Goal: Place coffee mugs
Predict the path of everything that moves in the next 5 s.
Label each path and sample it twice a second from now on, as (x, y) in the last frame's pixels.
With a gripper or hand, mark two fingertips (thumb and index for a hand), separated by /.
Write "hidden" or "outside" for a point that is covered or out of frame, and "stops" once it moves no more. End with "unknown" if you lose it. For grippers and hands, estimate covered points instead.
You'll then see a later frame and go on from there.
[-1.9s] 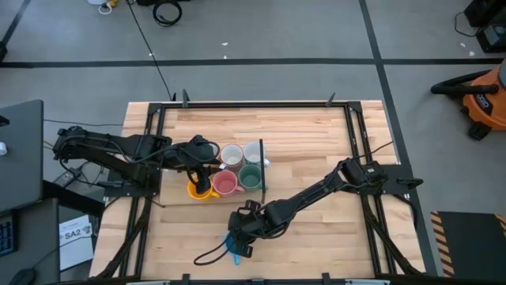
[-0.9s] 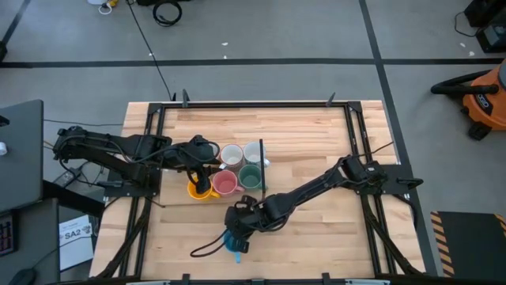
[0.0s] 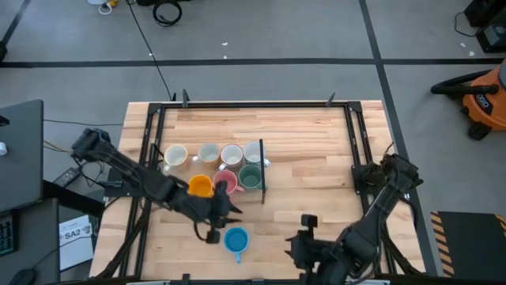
blue mug: (236, 241) (236, 241) (236, 241) (236, 241) (234, 242) (224, 248) (192, 236) (173, 206) (175, 198) (176, 191) (176, 189)
robot's left gripper: (242, 212)/(241, 220) (245, 221)/(244, 229) (240, 224)/(239, 231) (239, 226)/(238, 233) (238, 228)/(237, 230) (227, 234)/(227, 236) (192, 224)/(193, 225) (168, 196)/(169, 197) (169, 183)/(170, 184) (168, 183)/(169, 183) (163, 179)/(165, 180)
robot's right gripper: (285, 249)/(285, 239) (286, 262)/(287, 252) (284, 265)/(285, 255) (284, 265)/(285, 255) (284, 265)/(285, 255) (283, 264)/(284, 254) (279, 262)/(280, 252) (276, 261)/(276, 251) (275, 259)/(275, 249) (276, 261)/(276, 252) (275, 263)/(274, 254)

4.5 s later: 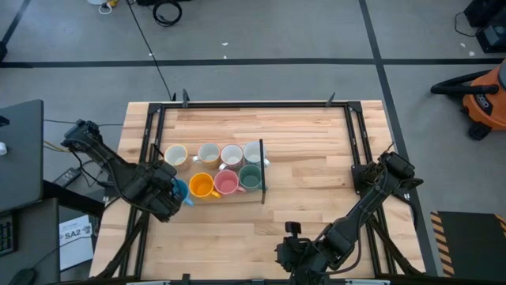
robot's left gripper: (168, 183)/(169, 183) (163, 179)/(165, 180) (164, 178)/(165, 179) (165, 177)/(167, 178) (163, 177)/(168, 180) (160, 178)/(167, 183) (177, 182)/(182, 189) (231, 160)/(231, 171) (178, 126)/(180, 136) (177, 136)/(178, 145) (182, 146)/(184, 154)
robot's right gripper: (276, 261)/(276, 252) (275, 263)/(274, 254) (275, 264)/(274, 254) (274, 264)/(274, 254) (274, 265)/(273, 255) (274, 265)/(273, 255) (274, 264)/(273, 254) (275, 222)/(272, 212) (316, 171)/(314, 161) (338, 156)/(336, 147) (341, 157)/(340, 149)

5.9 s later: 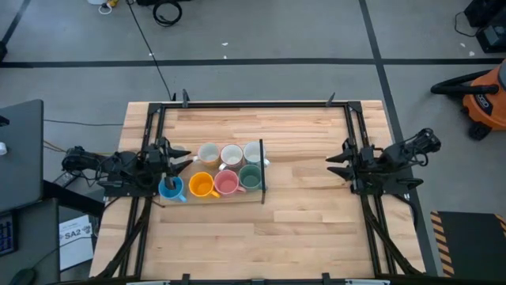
robot's left gripper: (191, 152)/(192, 161) (191, 153)/(192, 161) (192, 154)/(193, 162) (193, 154)/(194, 163) (194, 156)/(195, 165) (195, 158)/(196, 167) (194, 155)/(195, 164) (194, 160)/(195, 169) (196, 162)/(196, 171) (186, 153)/(187, 162) (180, 149)/(180, 159)
robot's right gripper: (326, 168)/(325, 160) (321, 166)/(320, 158) (317, 159)/(317, 152) stops

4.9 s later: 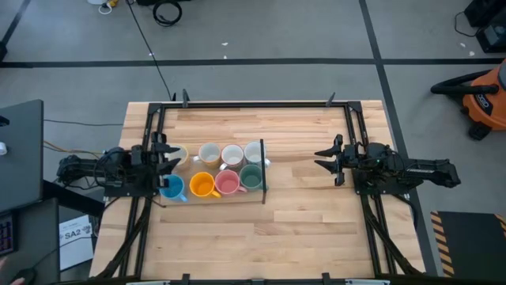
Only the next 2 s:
human hand: (24, 279)/(6, 258) (31, 280)/(20, 260) (36, 281)/(29, 262) (36, 282)/(29, 264) (35, 283)/(28, 268)
robot's left gripper: (180, 149)/(181, 159) (174, 146)/(173, 155) (187, 153)/(187, 163) (194, 159)/(194, 168) (194, 159)/(194, 168)

